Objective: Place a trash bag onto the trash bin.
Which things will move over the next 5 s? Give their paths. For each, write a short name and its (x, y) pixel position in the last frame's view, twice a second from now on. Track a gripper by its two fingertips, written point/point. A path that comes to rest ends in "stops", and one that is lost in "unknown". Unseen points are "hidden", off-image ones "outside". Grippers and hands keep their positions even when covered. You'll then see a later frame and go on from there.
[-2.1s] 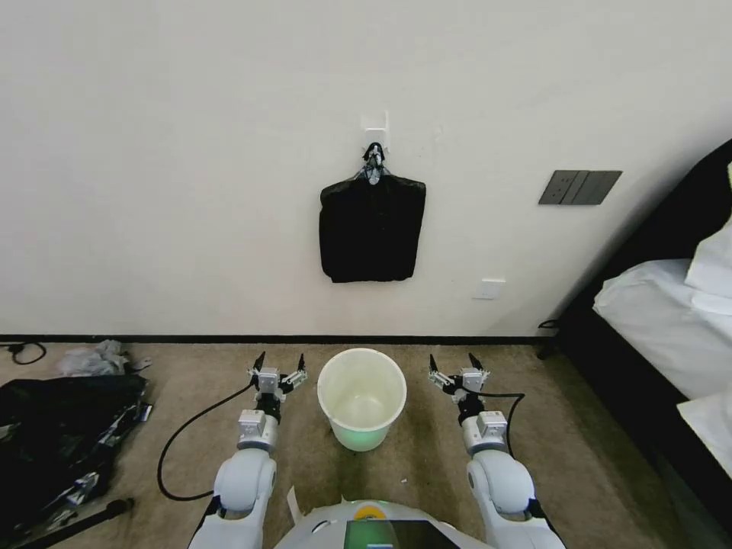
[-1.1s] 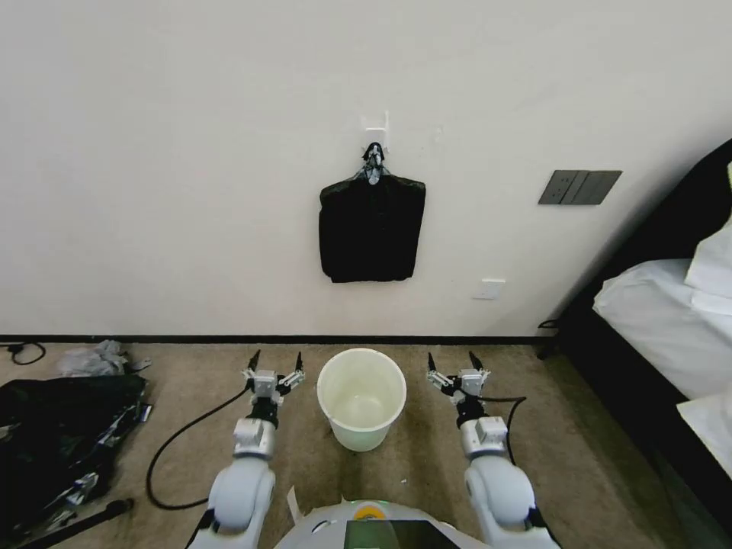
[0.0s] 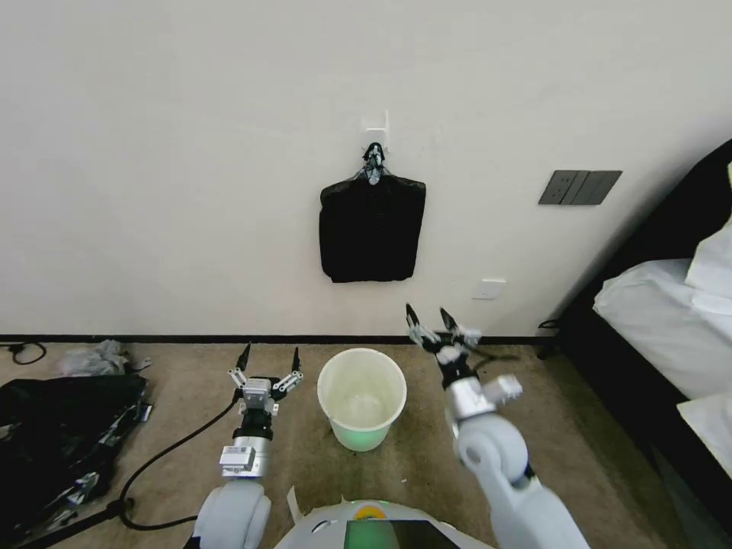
robot's left gripper: (250, 346)/(297, 348) (247, 352)/(294, 354) (241, 352)/(290, 354) (240, 349)/(289, 350) (238, 349)/(288, 350) (233, 349)/(285, 349) stops
robot's right gripper: (439, 305)/(408, 300) (391, 248)/(373, 229) (377, 199)/(367, 166) (377, 182)/(367, 149) (377, 184)/(366, 152) (373, 172)/(362, 139) (372, 167)/(363, 136) (369, 161)/(365, 150) (367, 159)/(367, 159) (372, 185)/(372, 185) (376, 177)/(375, 170)

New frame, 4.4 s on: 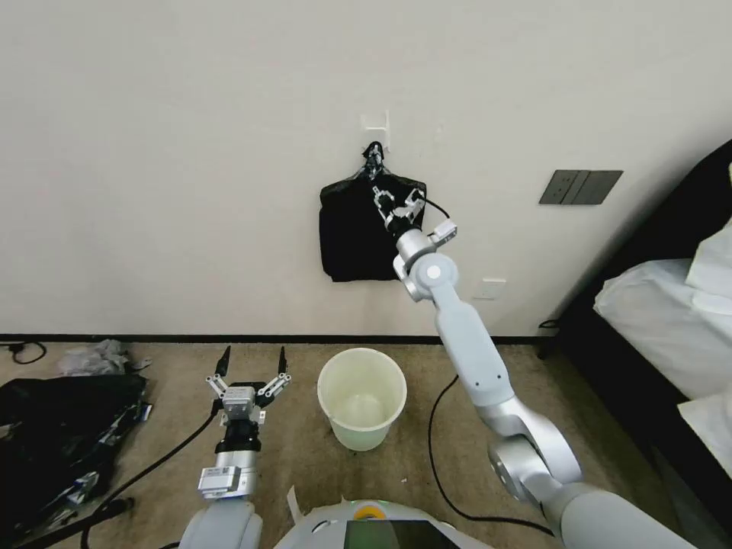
robot's right gripper: (371, 180)/(371, 180) (376, 177)/(375, 174) (377, 183)/(372, 162) (376, 183)/(368, 151) (374, 176)/(366, 144) (372, 169)/(368, 152) (370, 162)/(370, 162) (365, 179)/(365, 179) (374, 181)/(373, 174) (379, 183)/(373, 158) (378, 178)/(370, 147)

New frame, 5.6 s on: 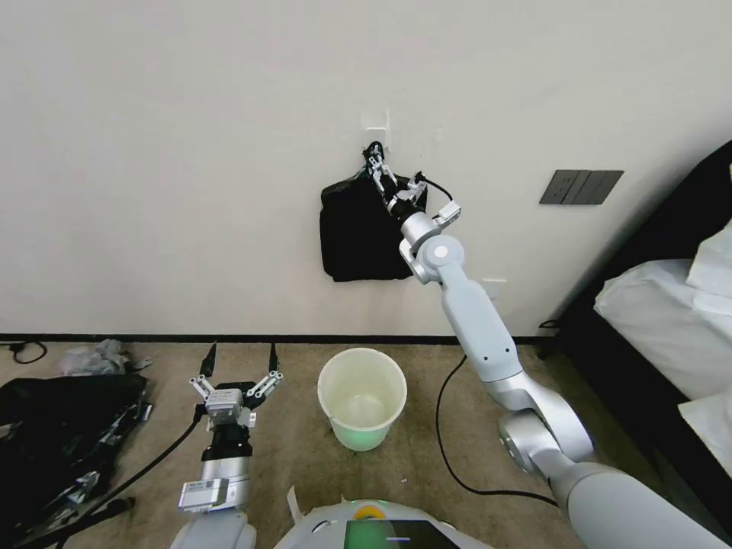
robot's left gripper: (216, 346)/(273, 343) (216, 345)/(273, 343) (215, 345)/(272, 343) (213, 342)/(272, 340) (213, 342)/(272, 340) (217, 341)/(275, 340) (220, 341)/(278, 340) (226, 341)/(282, 340) (232, 339)/(287, 340) (235, 333)/(290, 334) (272, 288)/(322, 303)
robot's right gripper: (375, 176)/(366, 147) (376, 170)/(368, 145) (373, 165)/(369, 151) (372, 160)/(372, 159) (374, 168)/(374, 168) (366, 200)/(366, 200) (365, 252)/(365, 252) (369, 294)/(369, 294) (363, 326)/(363, 326) (362, 332)/(362, 332) (372, 308)/(371, 308)

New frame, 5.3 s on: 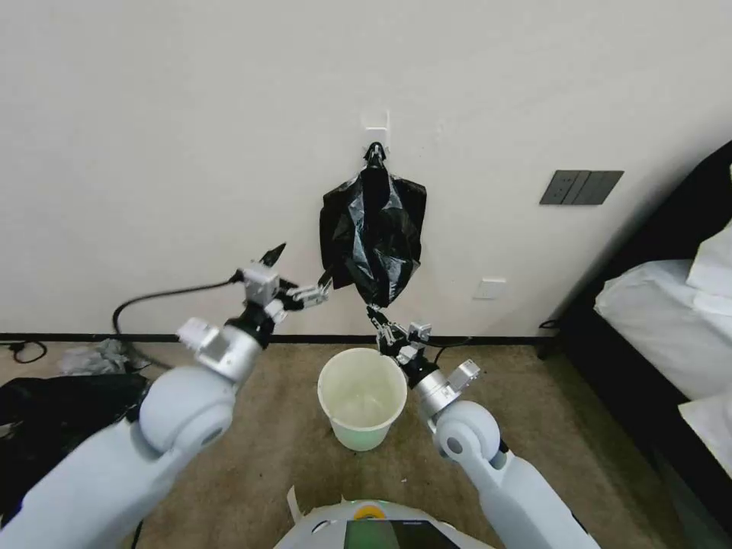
robot's left gripper: (288, 241)/(337, 260) (327, 231)/(369, 247) (350, 237)/(381, 247) (364, 246)/(371, 248) (359, 240)/(360, 240) (353, 238)/(353, 238) (352, 236)/(353, 236) (344, 235)/(344, 235) stops
robot's right gripper: (370, 308)/(370, 308) (379, 302)/(379, 302) (383, 300)/(382, 300) (386, 297)/(386, 297) (393, 296)/(391, 296) (418, 282)/(392, 290) (406, 247)/(367, 269) (380, 234)/(344, 258) (396, 238)/(362, 263) (406, 240)/(386, 254) (403, 242)/(377, 260)

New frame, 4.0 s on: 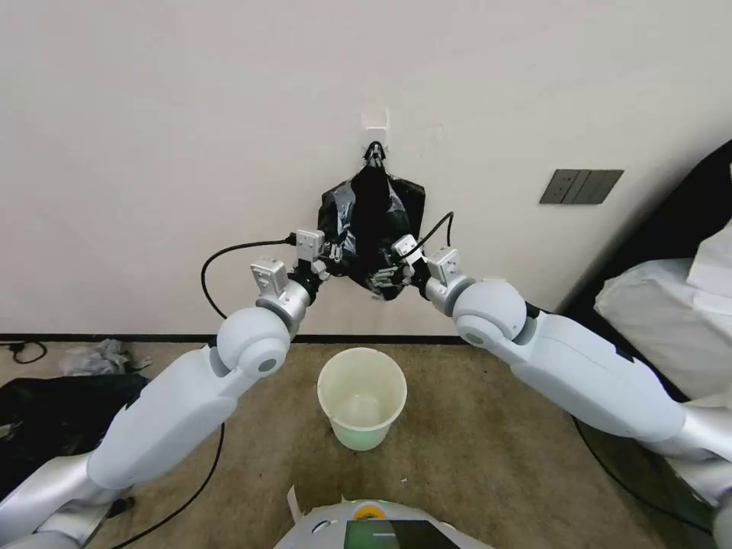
black trash bag: (369, 232) (371, 233) (372, 234) (373, 234) (371, 232) (371, 231) (371, 229) (373, 229) (370, 247) (375, 283) (374, 311)
robot's left gripper: (346, 231)/(346, 231) (347, 232)/(348, 232) (345, 233)/(345, 233) (346, 232)/(346, 232) (347, 233)/(347, 233) (343, 236)/(343, 236) (343, 236)/(344, 236) (344, 234)/(345, 234) (338, 246)/(338, 246) (335, 267)/(335, 267) (333, 285)/(333, 285)
robot's right gripper: (396, 238)/(362, 263) (406, 240)/(386, 254) (403, 242)/(377, 260) (391, 249)/(358, 266) (394, 240)/(359, 256) (403, 236)/(369, 252) (412, 240)/(396, 250) (419, 243)/(419, 243) (404, 247)/(404, 247) (405, 257)/(405, 257) (397, 291)/(397, 291)

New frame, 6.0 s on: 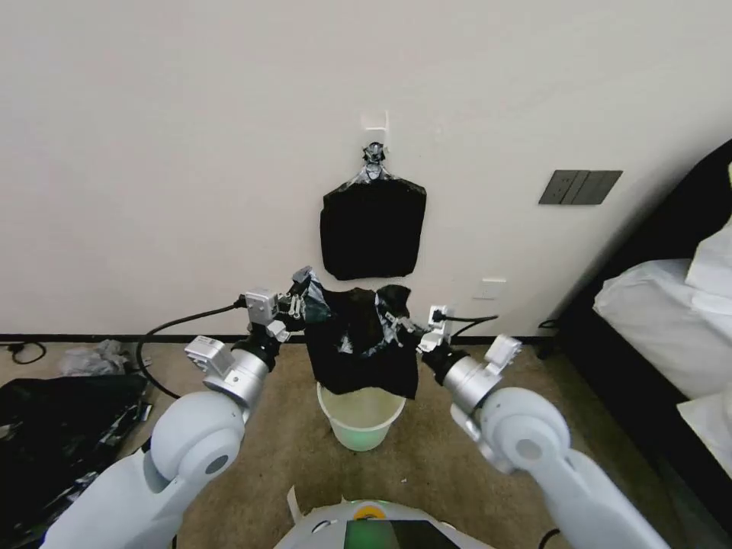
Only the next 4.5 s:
black trash bag: (360, 336) (360, 349) (364, 359) (367, 367) (366, 382) (362, 401) (359, 407) stops
robot's left gripper: (309, 276)/(309, 276) (315, 318)/(316, 318) (328, 349)/(328, 349) (327, 375)/(327, 375) (316, 394)/(316, 394) (306, 411)/(306, 411) (299, 417)/(300, 417) (292, 417)/(293, 417) (291, 408)/(291, 408) (285, 414)/(295, 414)
robot's right gripper: (383, 300)/(383, 300) (394, 335)/(394, 335) (404, 359)/(404, 359) (405, 379)/(405, 379) (413, 400)/(413, 400) (409, 418)/(409, 418) (407, 428)/(406, 428) (401, 435)/(401, 435) (405, 428)/(405, 428) (410, 433)/(401, 430)

